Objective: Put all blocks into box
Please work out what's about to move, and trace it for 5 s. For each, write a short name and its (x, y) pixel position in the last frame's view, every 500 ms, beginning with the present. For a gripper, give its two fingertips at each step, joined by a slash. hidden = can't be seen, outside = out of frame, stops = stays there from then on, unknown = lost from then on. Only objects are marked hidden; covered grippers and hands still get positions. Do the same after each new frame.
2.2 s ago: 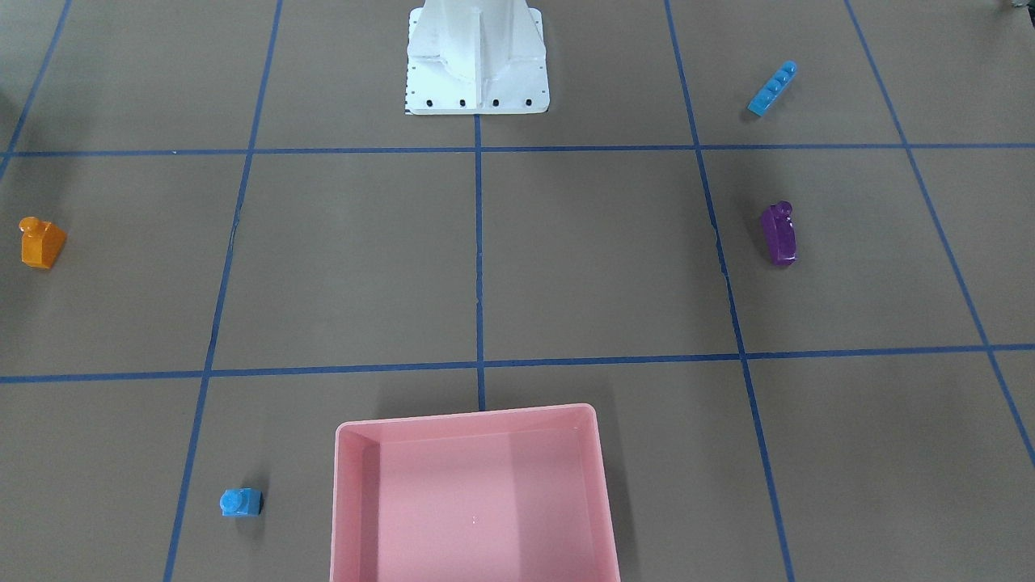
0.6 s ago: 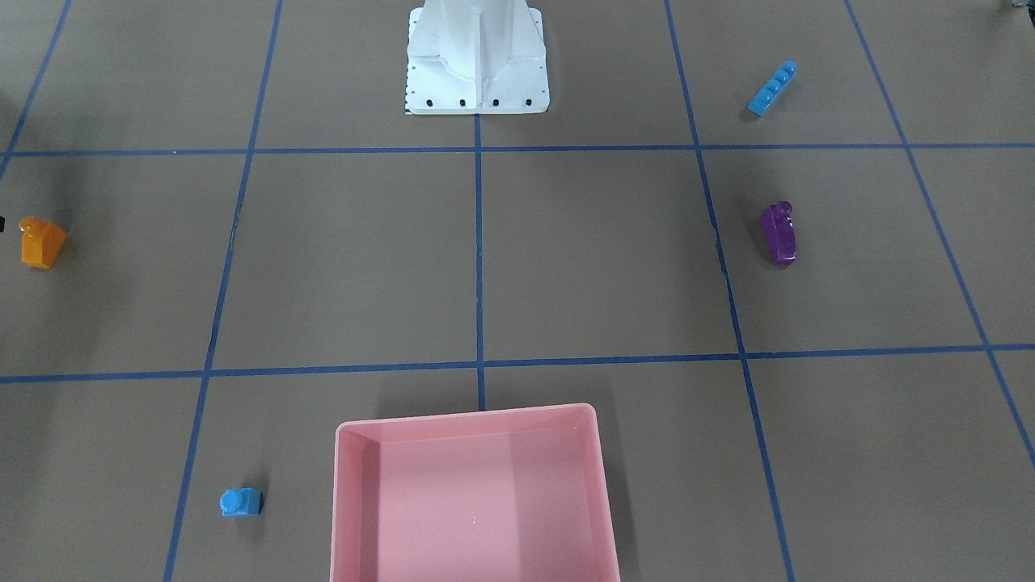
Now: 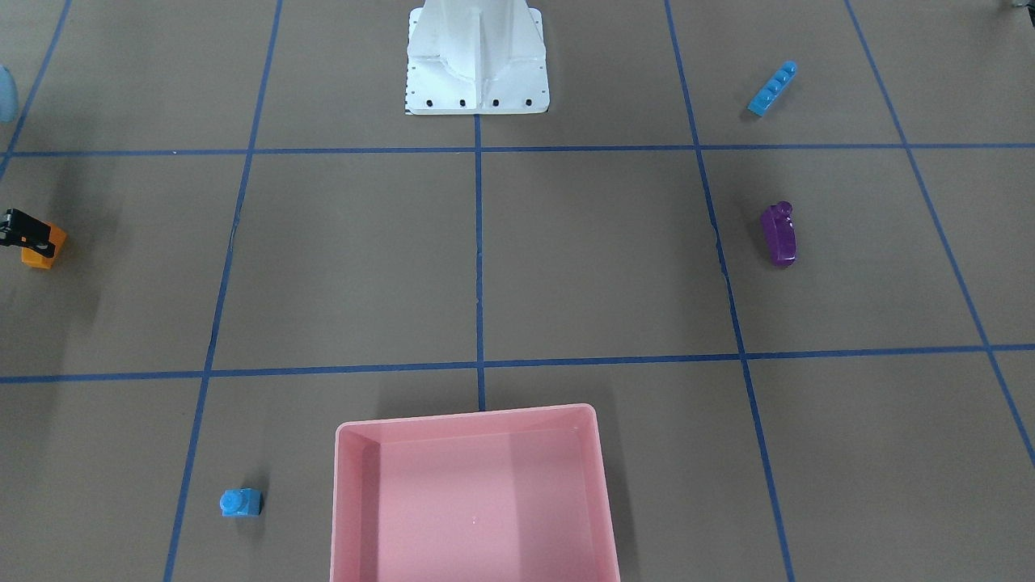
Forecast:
orange block: (42, 243) (42, 243) (41, 244) (32, 265) (22, 285) (15, 307) (113, 363) (210, 419) (307, 474) (388, 514) (448, 521)
robot's left gripper: outside outside outside outside (994, 233)/(935, 231) (886, 222)/(833, 223) (825, 234)/(774, 235) (801, 233)/(757, 234) (785, 232)/(767, 232) (782, 219)/(764, 218) (787, 249)/(767, 249)
robot's right gripper: (50, 251)/outside (59, 238)/(0, 241) (66, 236)/(33, 237) (49, 238)/(27, 239) (8, 256)/outside (33, 290)/(4, 293) (154, 349)/(120, 352) (277, 412)/(242, 417) (349, 467)/(317, 475) (402, 507)/(372, 517) (455, 503)/(382, 522)

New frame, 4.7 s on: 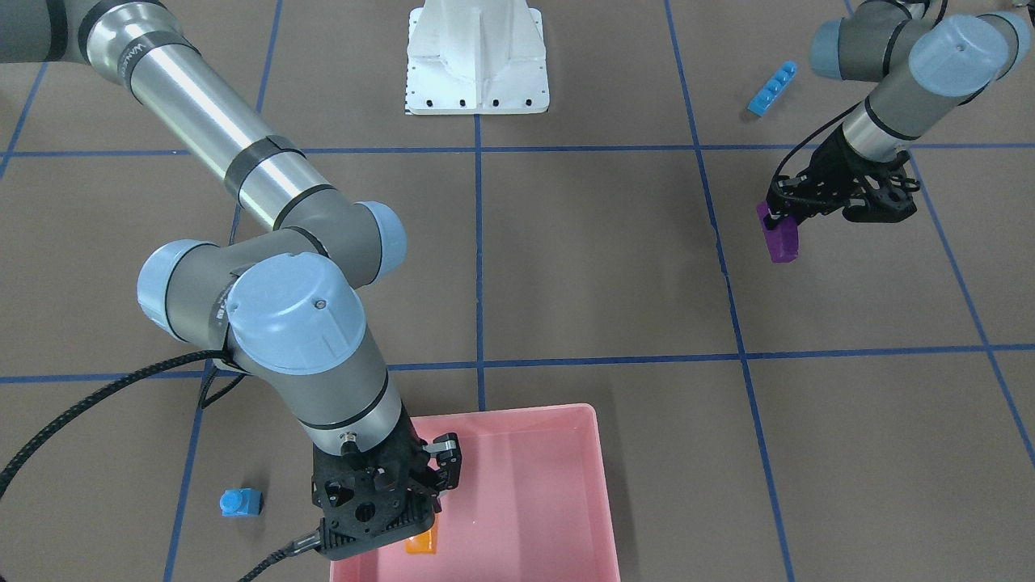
orange block: (420, 530) (466, 515) (484, 509) (484, 509) (484, 509) (484, 509) (484, 509) (484, 505) stops
purple block: (779, 231) (792, 246) (745, 295) (660, 366) (575, 436) (523, 488) (512, 513) (525, 510) (538, 505) stops
small blue block: (241, 503) (241, 503) (241, 503) (241, 503) (241, 503) (241, 503) (241, 503) (241, 503) (241, 503) (228, 509) (215, 516)
robot's left gripper: (785, 227)/(767, 227) (797, 252)/(777, 253) (780, 259)/(757, 262) (676, 362)/(649, 370) (561, 435)/(532, 444) (515, 478)/(488, 487) (515, 496)/(489, 505) (531, 481)/(465, 503) (526, 480)/(455, 501) (570, 424)/(489, 441) (778, 289)/(699, 291)
robot's right gripper: (424, 509)/(389, 520) (451, 503)/(367, 522) (315, 477)/(219, 498) (207, 461)/(121, 485) (247, 471)/(172, 492) (264, 475)/(194, 494) (258, 479)/(192, 496) (270, 490)/(206, 506) (267, 497)/(210, 511) (251, 505)/(224, 511) (235, 516)/(205, 523)

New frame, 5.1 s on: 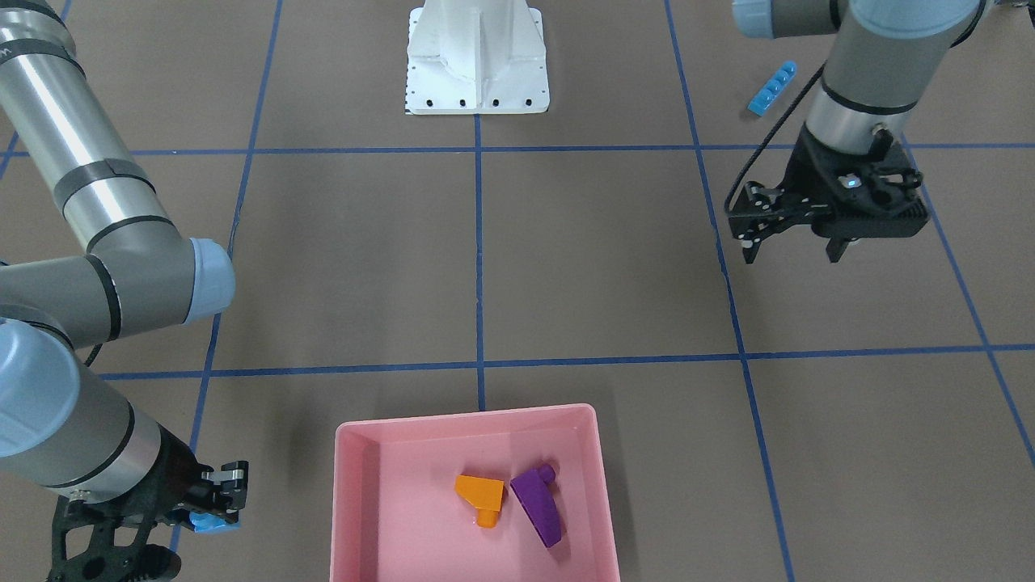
small blue block: (212, 517) (300, 518) (384, 520) (393, 542) (403, 564) (409, 579) stops
long blue block: (773, 87) (773, 87) (773, 87) (773, 87) (773, 87) (773, 87) (773, 87) (773, 87) (773, 87) (778, 79) (784, 67)
robot's left gripper: (820, 264)/(743, 265) (930, 164)/(857, 164) (958, 114)/(893, 114) (948, 70)/(888, 64) (873, 71)/(819, 64) (810, 77)/(761, 71) (794, 91)/(747, 84) (795, 94)/(748, 89) (796, 98)/(753, 92) (781, 98)/(760, 95) (787, 87)/(771, 85)
robot's right gripper: (232, 514)/(202, 521) (282, 510)/(247, 516) (407, 517)/(376, 523) (437, 518)/(406, 524) (455, 518)/(376, 530) (421, 485)/(327, 492) (298, 353)/(200, 357) (177, 270)/(77, 272) (112, 231)/(13, 234) (42, 215)/outside outside

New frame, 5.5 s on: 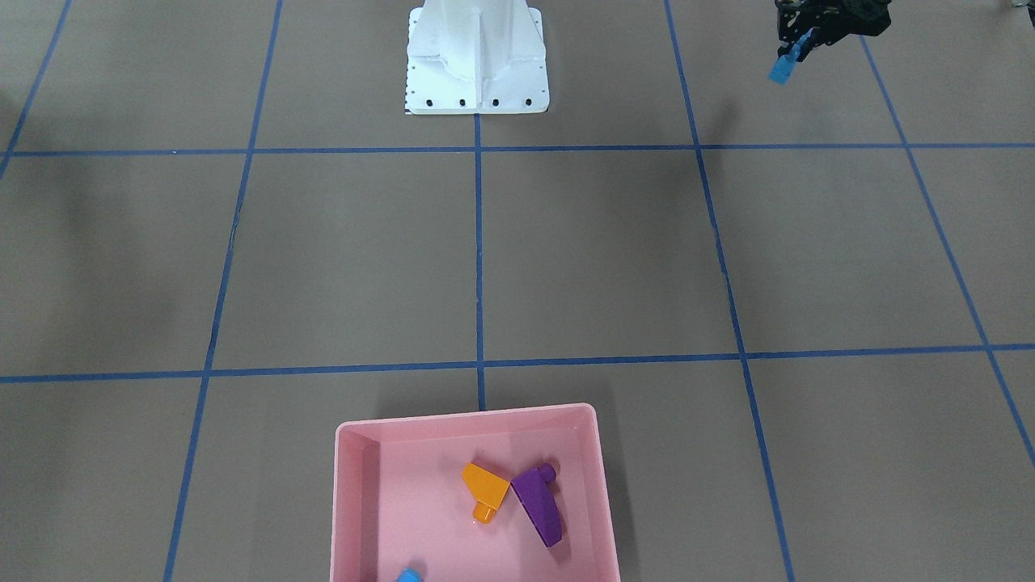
long blue block: (791, 55) (770, 90) (750, 125) (726, 163) (692, 210) (657, 258) (618, 310) (563, 386) (508, 461) (477, 497) (443, 503)
robot's left gripper: (795, 63)/(779, 61) (792, 66)/(777, 63) (767, 119)/(751, 117) (731, 167)/(712, 166) (704, 214)/(683, 214) (680, 238)/(658, 238) (629, 302)/(606, 304) (573, 406)/(548, 411) (526, 447)/(499, 455) (487, 487)/(462, 494) (483, 474)/(433, 486)

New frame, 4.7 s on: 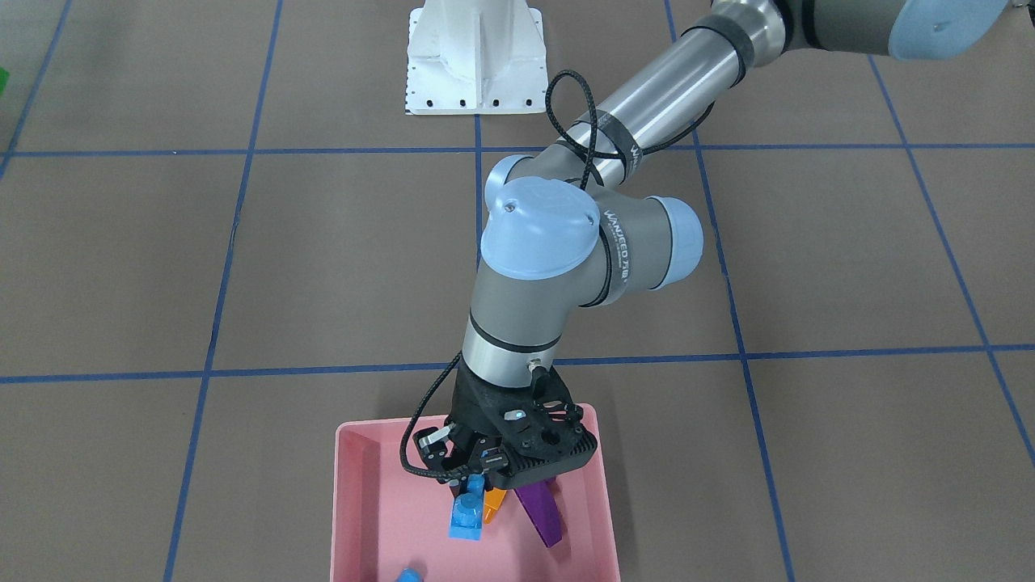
long blue block: (469, 504) (426, 502) (383, 500) (374, 500) stops
green block: (0, 81) hidden hidden hidden hidden (334, 446) (382, 463) (429, 480) (451, 488) stops
robot's left gripper: (482, 488)/(457, 495) (488, 464)/(416, 481) (531, 424)/(451, 440) (735, 376)/(654, 378) (920, 327)/(836, 323) outside/(963, 259) outside/(1023, 222) outside outside outside outside
robot's right gripper: outside outside outside outside (182, 405)/(149, 405) (361, 484)/(328, 487) (440, 505)/(409, 510) (464, 496)/(386, 508) (284, 423)/(175, 455) (8, 342)/outside outside

